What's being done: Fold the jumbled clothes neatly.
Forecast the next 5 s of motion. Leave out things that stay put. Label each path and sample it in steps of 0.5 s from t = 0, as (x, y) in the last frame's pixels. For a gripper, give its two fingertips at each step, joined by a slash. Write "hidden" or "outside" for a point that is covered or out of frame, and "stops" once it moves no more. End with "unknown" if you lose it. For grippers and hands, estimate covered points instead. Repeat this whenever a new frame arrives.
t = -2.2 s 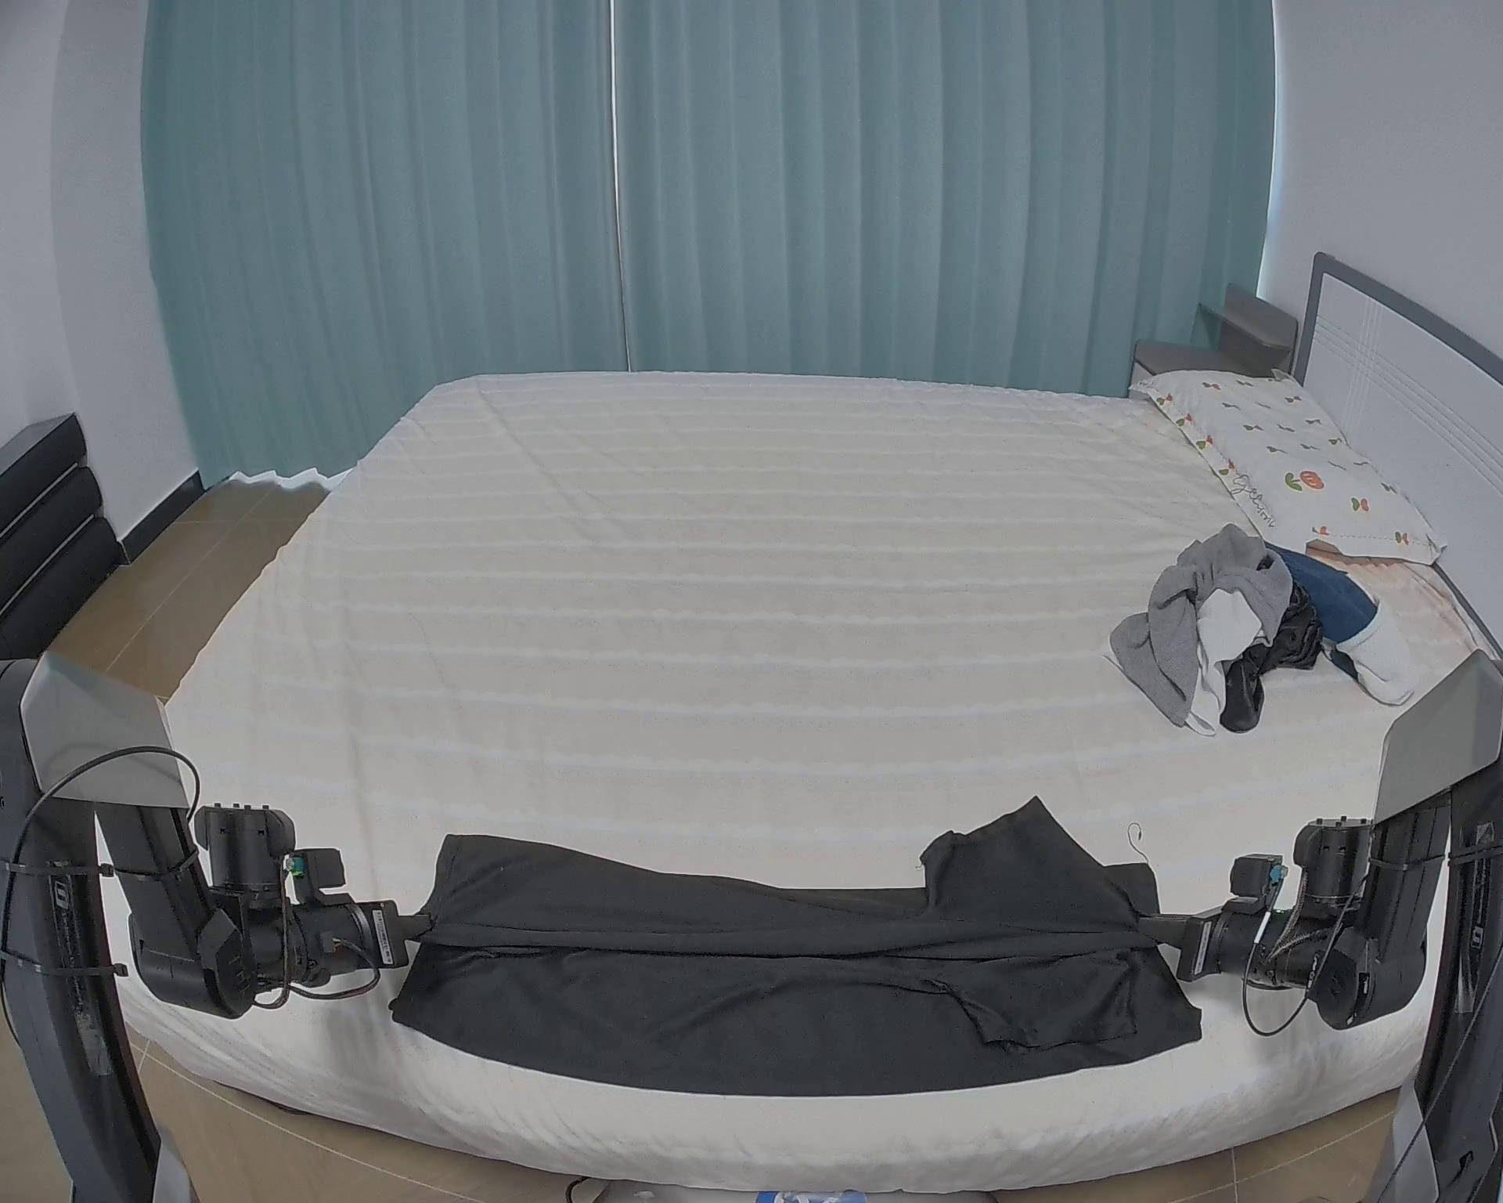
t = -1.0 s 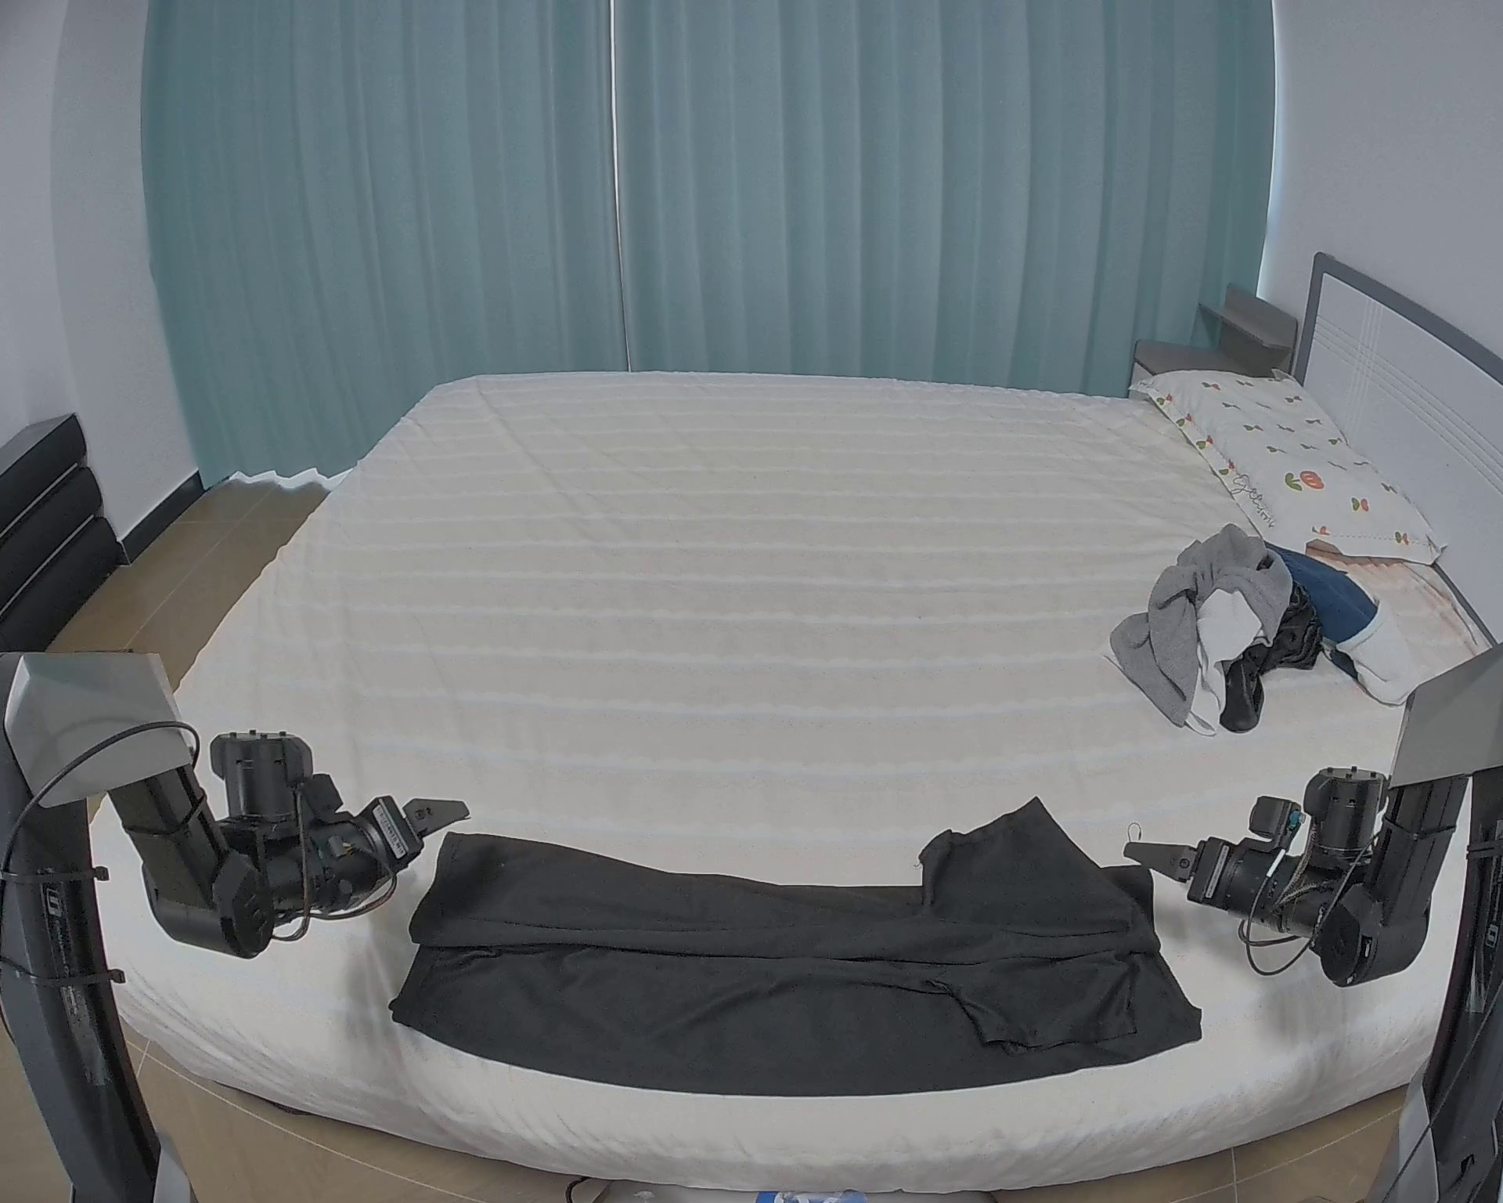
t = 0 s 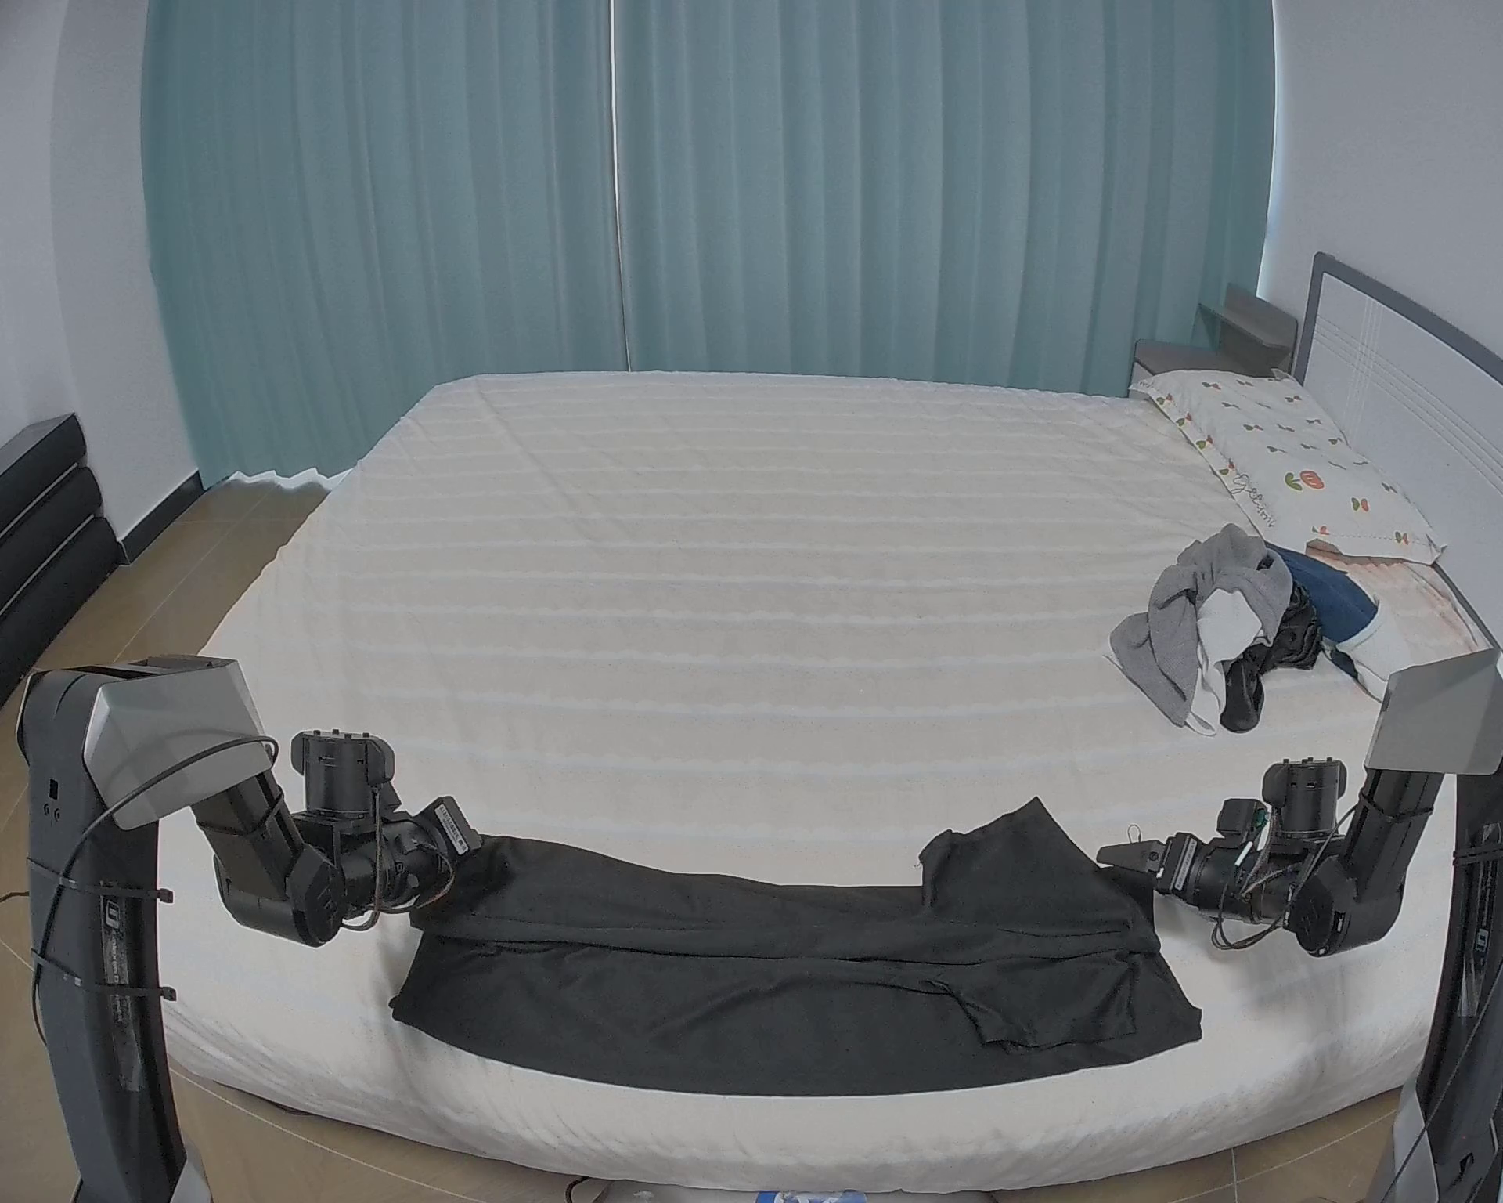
robot's left gripper: (475, 838)/(478, 835) (468, 838)/(472, 835) (462, 812)/(466, 809) (437, 844)/(496, 789) (436, 833)/(489, 769) stops
robot's right gripper: (1103, 845)/(1156, 875) (1123, 845)/(1126, 847) (1131, 794)/(1134, 797) (1106, 762)/(1156, 806) (1069, 771)/(1124, 803) (1074, 807)/(1100, 819) (1110, 825)/(1112, 826) (1133, 853)/(1136, 854) (1126, 891)/(1137, 891) (1103, 847)/(1155, 861) (1110, 842)/(1118, 845)

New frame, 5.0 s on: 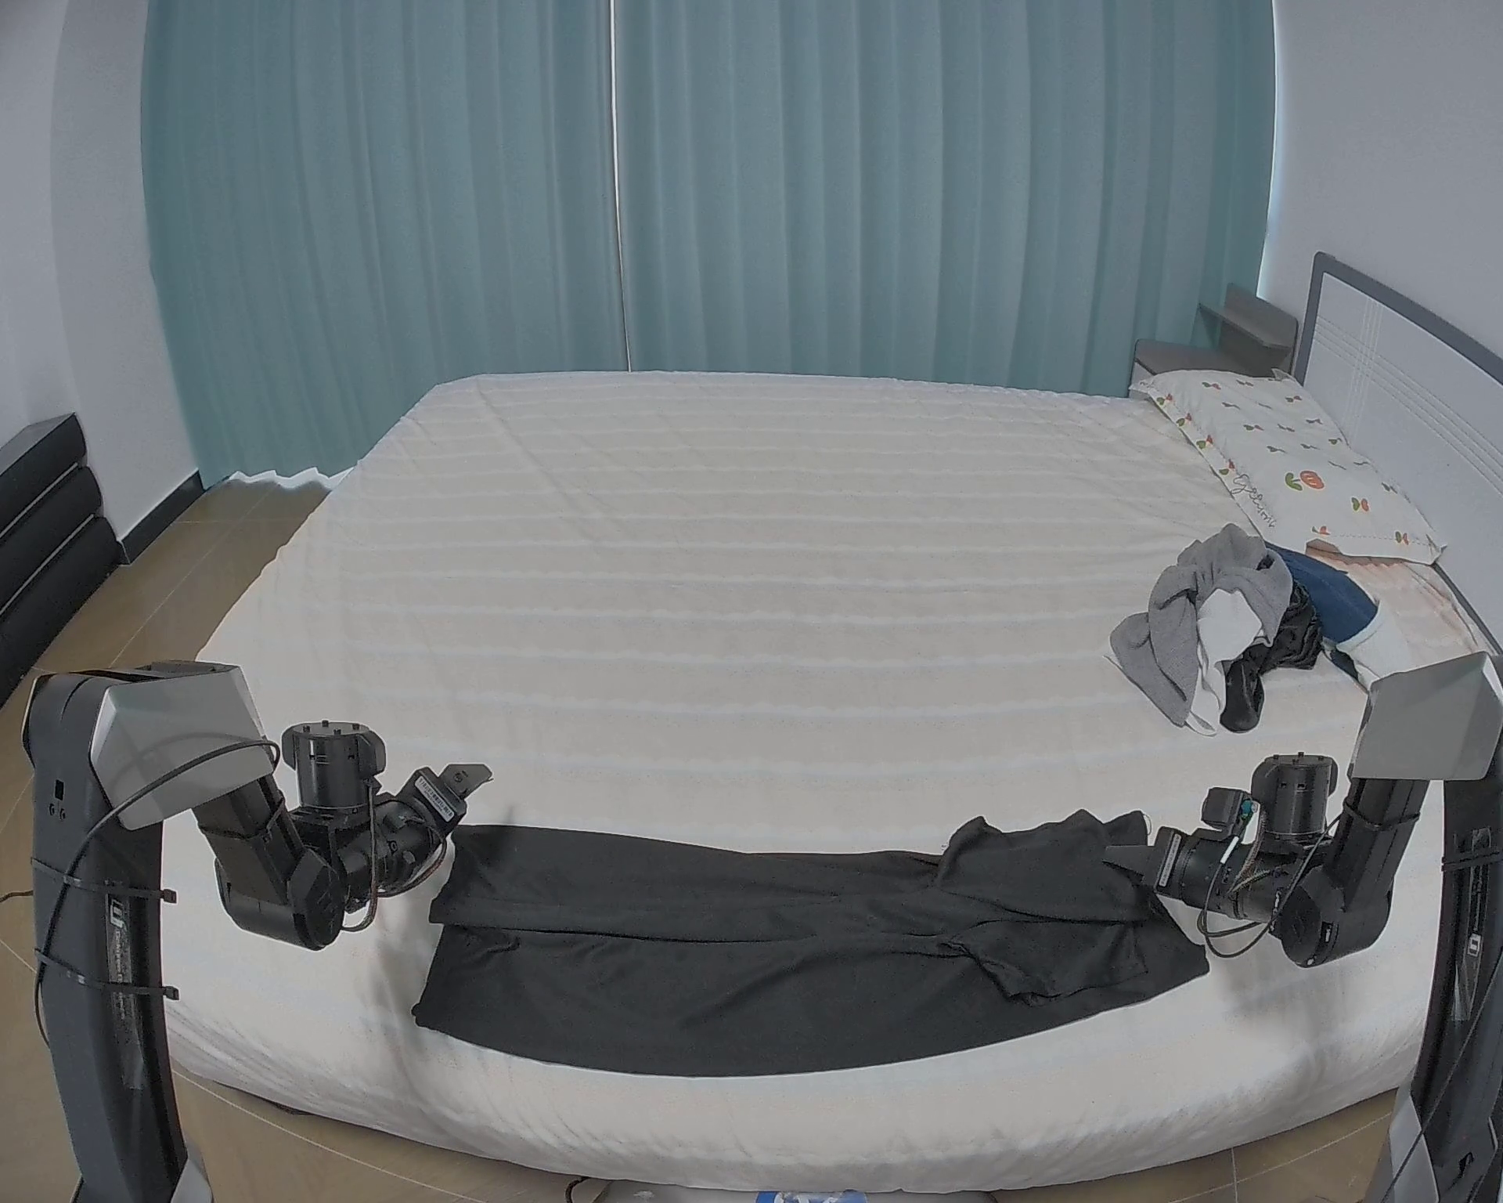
black T-shirt: (808, 945) (808, 945) (808, 945) (806, 901) (804, 875) stops
robot's left gripper: (431, 836)/(485, 771) (413, 825)/(468, 761) (408, 824)/(465, 757) (426, 918)/(484, 841) (442, 957)/(508, 889) (444, 952)/(517, 895) (438, 963)/(511, 905) (465, 938)/(470, 934) (457, 933)/(461, 930) (454, 933)/(458, 929) (443, 947)/(448, 944)
robot's right gripper: (1110, 842)/(1118, 845) (1104, 826)/(1135, 840) (1120, 754)/(1176, 789) (1121, 785)/(1175, 849) (1106, 846)/(1160, 910) (1095, 867)/(1151, 928) (1103, 880)/(1164, 937) (1096, 887)/(1157, 944) (1128, 878)/(1174, 928) (1159, 912)/(1162, 915) (1169, 936)/(1172, 938)

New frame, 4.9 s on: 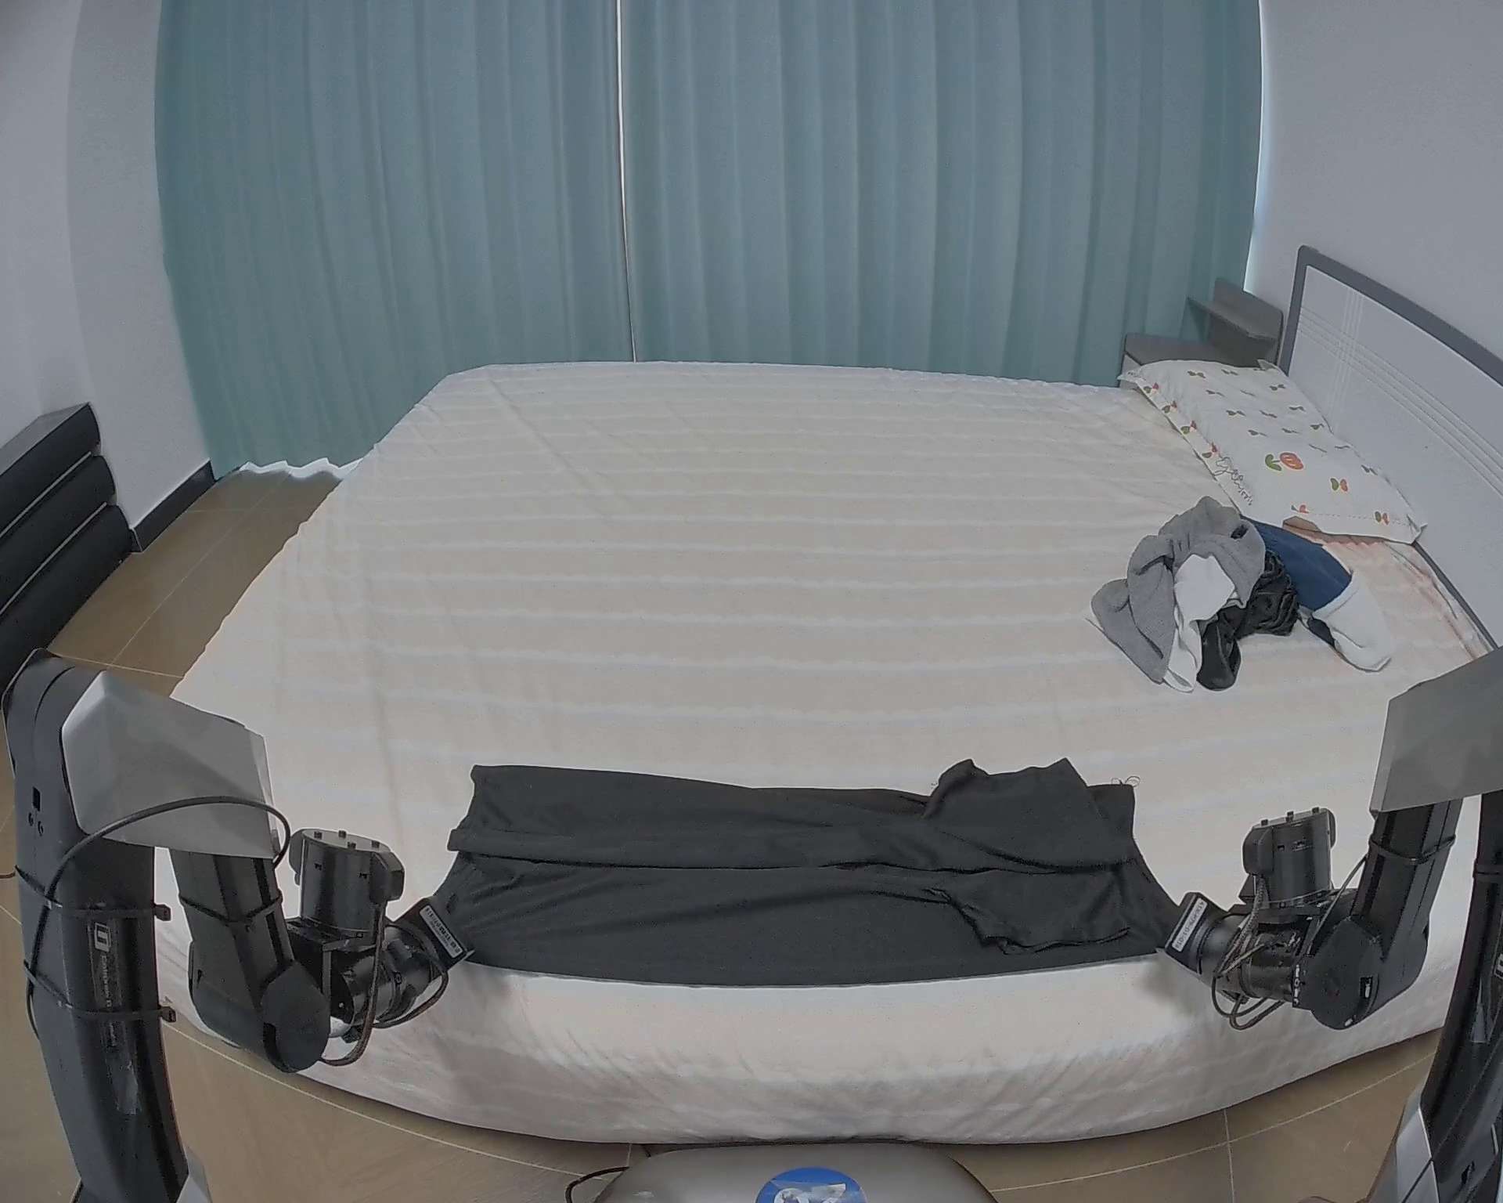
robot's left gripper: (444, 938)/(448, 935) (422, 976)/(477, 936) (412, 945)/(466, 871) (418, 918)/(461, 835) stops
robot's right gripper: (1168, 930)/(1172, 933) (1140, 910)/(1200, 951) (1084, 865)/(1141, 934) (1020, 872)/(1074, 945) (1004, 878)/(1060, 950) (1031, 912)/(1041, 924) (1039, 929)/(1042, 933) (1041, 942)/(1052, 952) (1069, 869)/(1132, 931) (1084, 894)/(1121, 929) (1114, 911)/(1117, 914)

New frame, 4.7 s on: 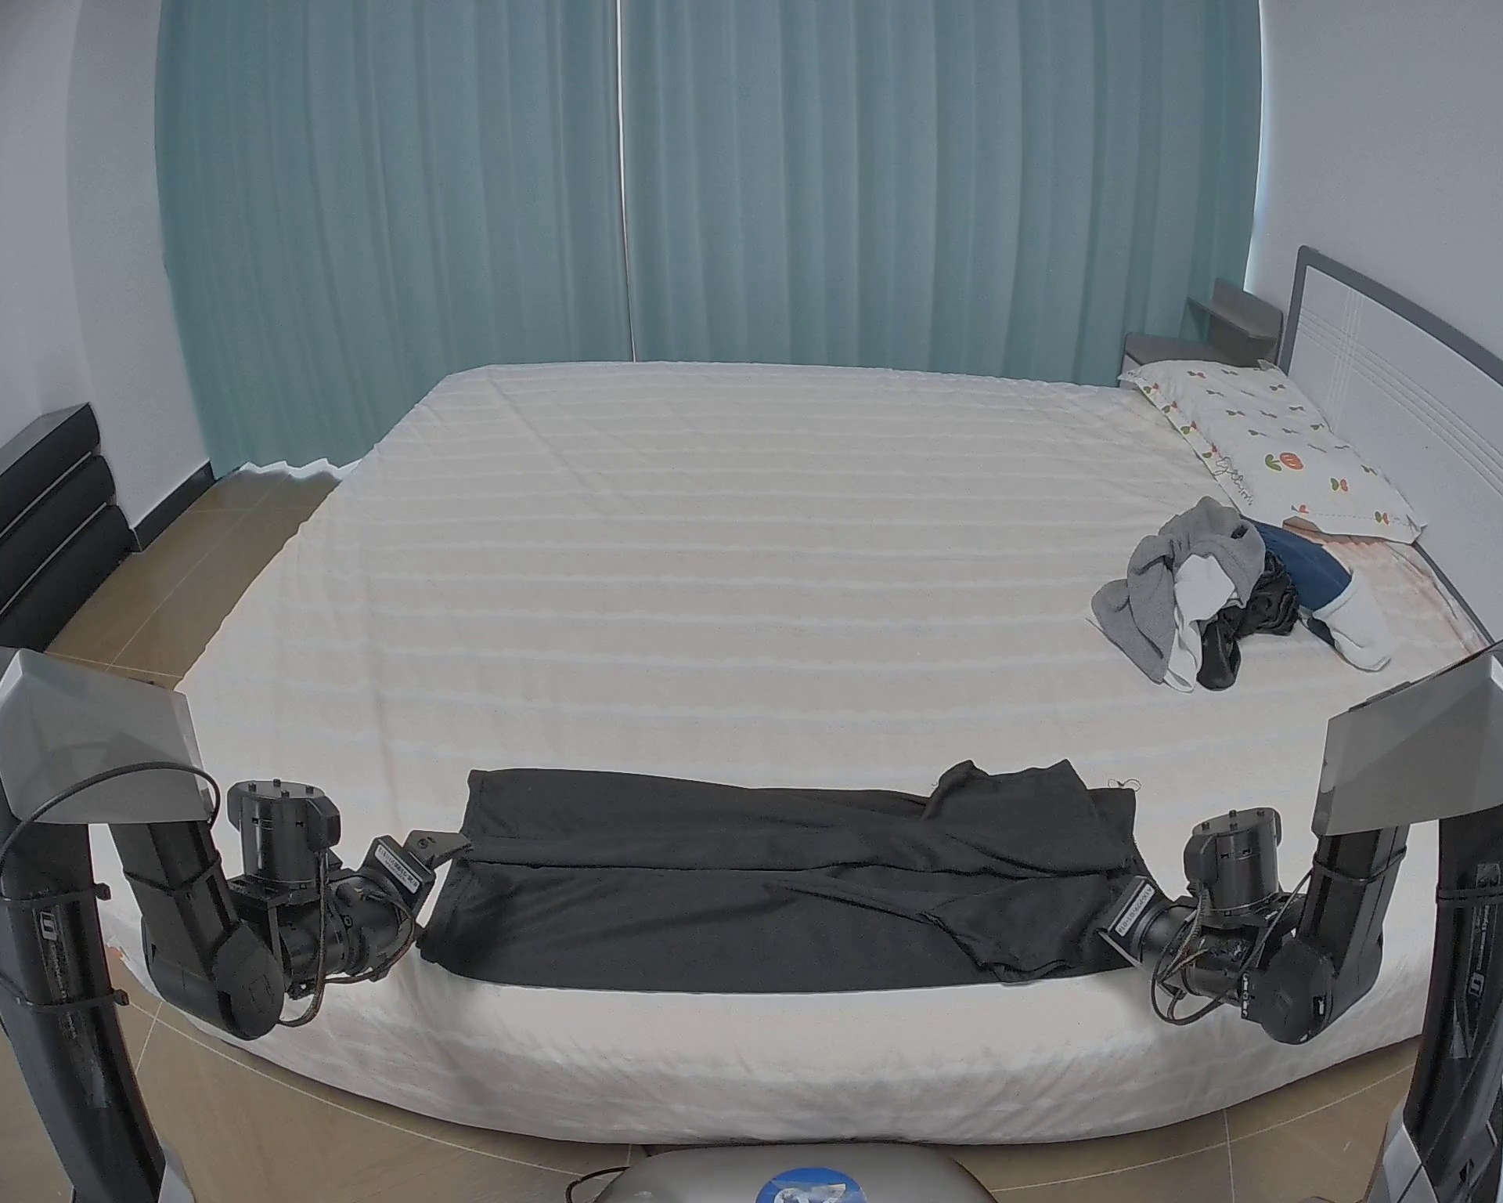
black T-shirt: (803, 881) (803, 881) (803, 881) (803, 881) (803, 895) (803, 921) stops
robot's left gripper: (421, 924)/(466, 842) (420, 924)/(466, 842) (421, 925)/(466, 844) (420, 925)/(465, 843) (417, 918)/(461, 835) (426, 894)/(471, 813) (438, 909)/(496, 840) (447, 894)/(467, 871) (444, 892)/(450, 886) (422, 920)/(476, 846) (424, 918)/(476, 842)
robot's right gripper: (1105, 913)/(1109, 916) (1124, 910)/(1127, 913) (1117, 896)/(1149, 923) (1132, 823)/(1184, 890) (1132, 818)/(1183, 886) (1125, 825)/(1177, 891) (1123, 826)/(1176, 892) (1123, 826)/(1176, 892) (1125, 815)/(1177, 882) (1079, 803)/(1147, 854) (1066, 827)/(1124, 862)

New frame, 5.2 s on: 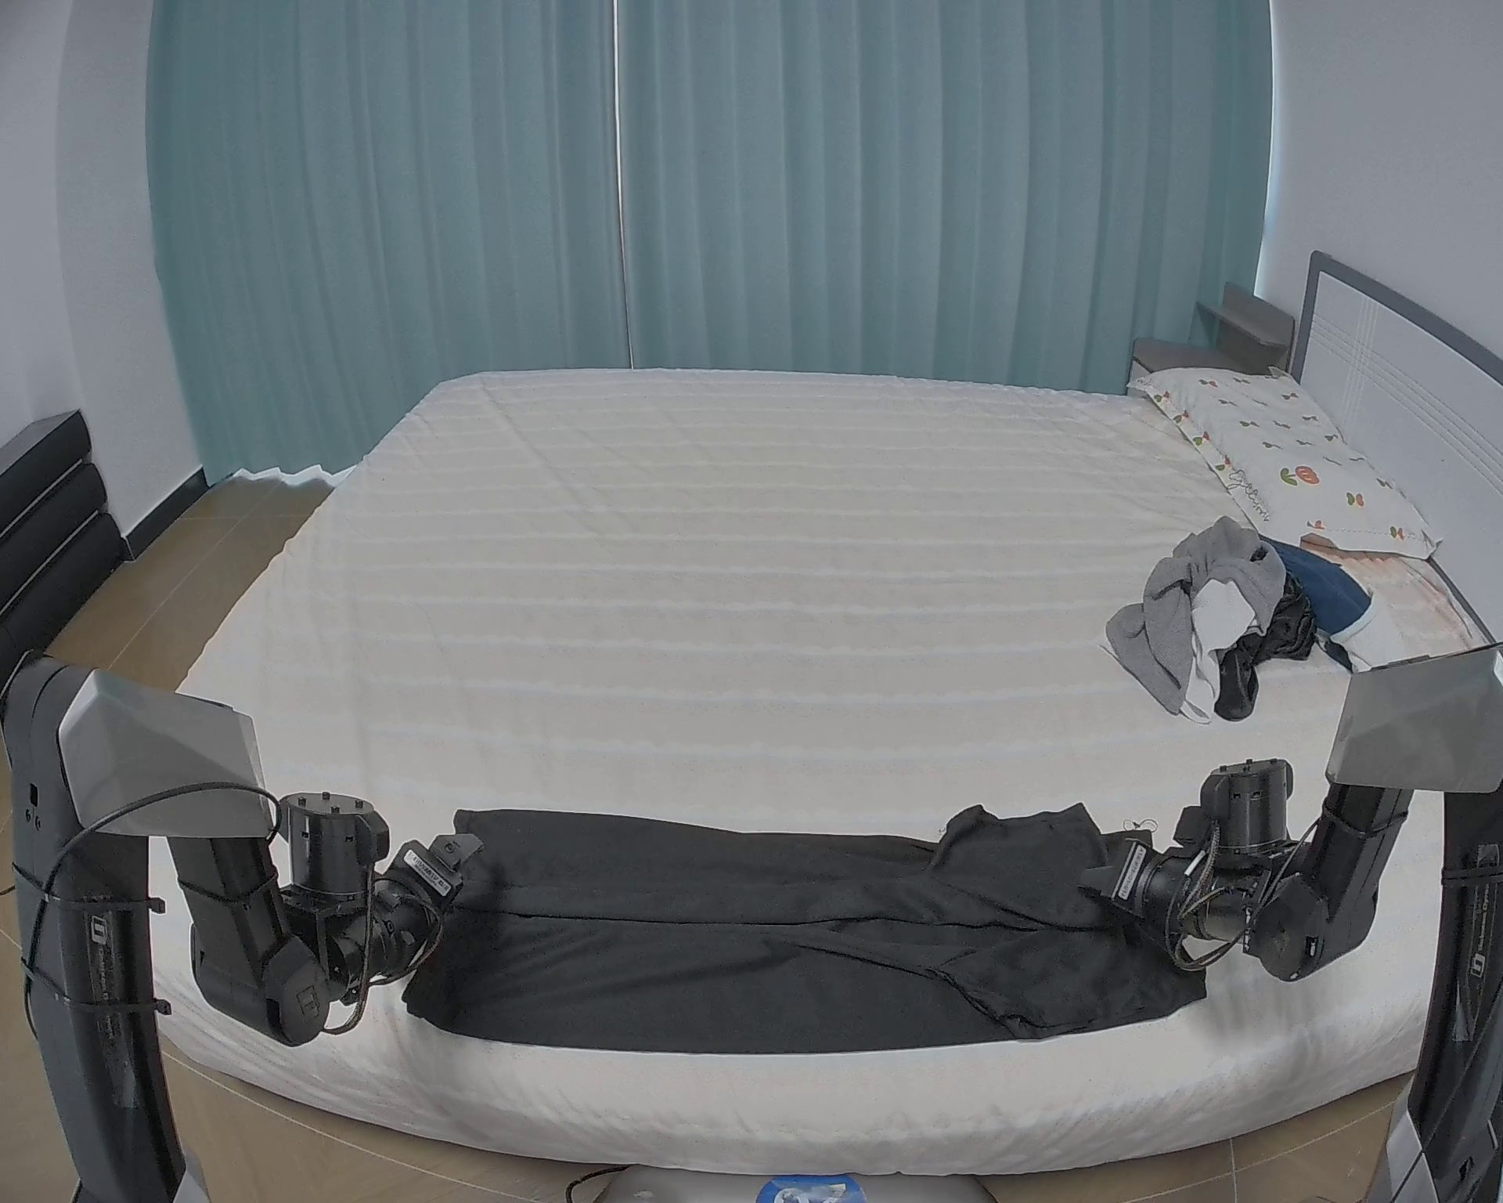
robot's right gripper: (1089, 867)/(1101, 873) (1118, 884)/(1122, 886) (1111, 875)/(1139, 888) (1045, 808)/(1109, 839) (861, 782)/(942, 812) (805, 842)/(894, 866) (811, 878)/(905, 898) (801, 898)/(902, 911) (797, 880)/(898, 888) (800, 915)/(903, 915) (891, 830)/(990, 848)

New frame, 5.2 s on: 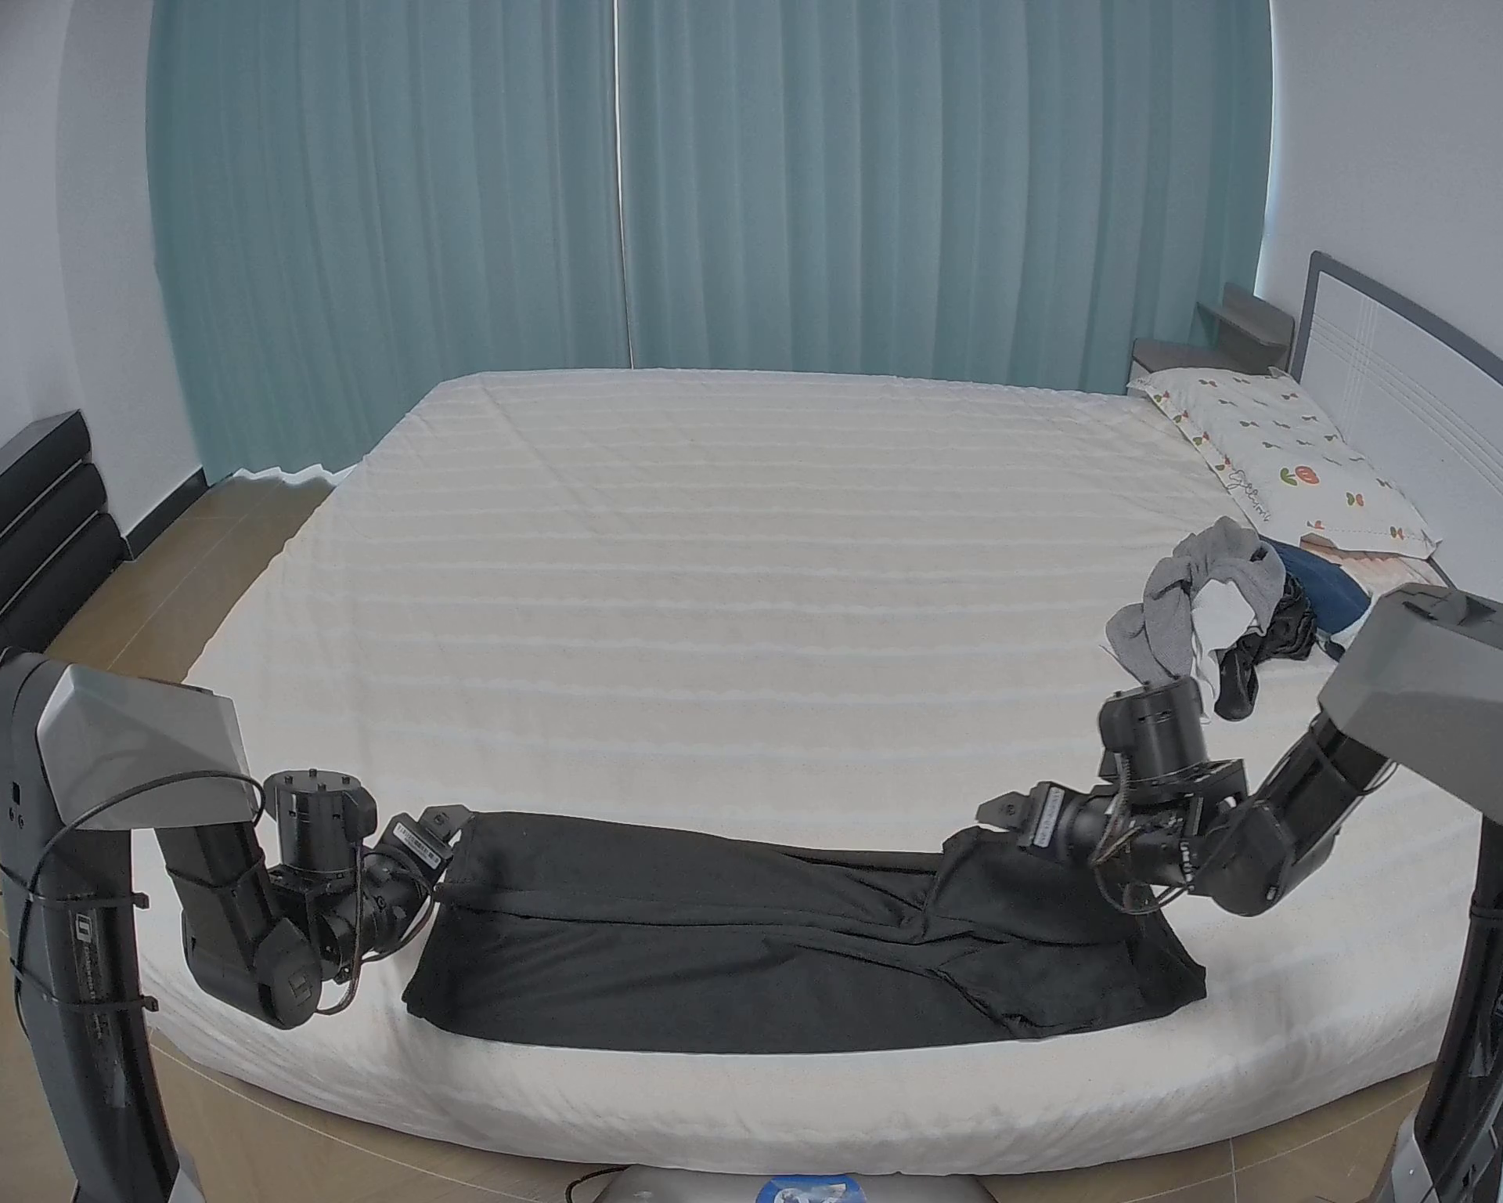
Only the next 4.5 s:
robot's left gripper: (415, 890)/(464, 812) (435, 814)/(497, 744) (459, 827)/(532, 773) (468, 834)/(515, 800) (478, 820)/(482, 816) (475, 820)/(479, 817) (469, 823)/(473, 819) (460, 833)/(484, 811) (438, 855)/(503, 795) (438, 855)/(509, 808)
robot's right gripper: (985, 802)/(1074, 836) (1100, 777)/(1169, 825) (1117, 813)/(1182, 862) (1116, 822)/(1180, 870) (1105, 814)/(1166, 860) (1137, 819)/(1140, 822) (1150, 799)/(1153, 802) (1129, 783)/(1158, 814) (1140, 770)/(1189, 832) (1141, 773)/(1191, 834)

